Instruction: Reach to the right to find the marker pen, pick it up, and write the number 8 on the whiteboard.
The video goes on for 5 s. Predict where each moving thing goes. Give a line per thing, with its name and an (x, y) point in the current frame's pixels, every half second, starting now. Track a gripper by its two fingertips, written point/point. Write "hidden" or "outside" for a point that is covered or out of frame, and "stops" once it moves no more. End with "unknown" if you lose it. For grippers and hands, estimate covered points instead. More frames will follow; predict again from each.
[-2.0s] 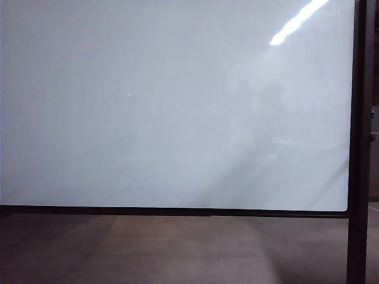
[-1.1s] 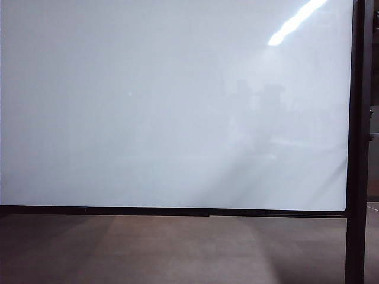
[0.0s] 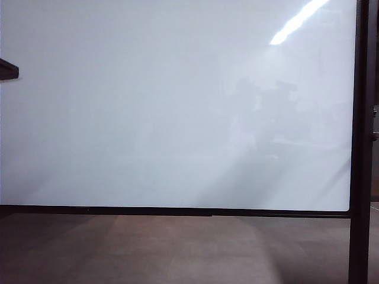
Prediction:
left gripper: (18, 69)/(18, 76) (18, 71)/(18, 78) (18, 72)/(18, 79) (18, 72)/(18, 79) (19, 86)/(19, 93) (19, 86)/(19, 93) (19, 86)/(19, 93) outside outside outside outside
right gripper: outside outside outside (367, 119)/(378, 119) (366, 134)/(378, 134) (367, 133)/(375, 134) outside outside outside outside outside

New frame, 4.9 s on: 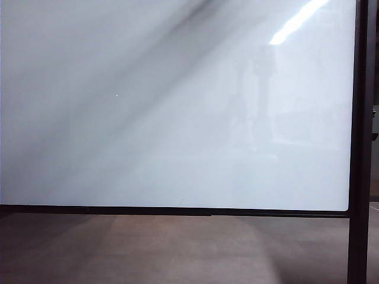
marker pen: hidden hidden hidden hidden (267, 7) (274, 3) hidden hidden hidden hidden hidden
right gripper: outside outside outside outside (261, 6)/(270, 7) (271, 3)/(278, 3) outside outside outside outside outside

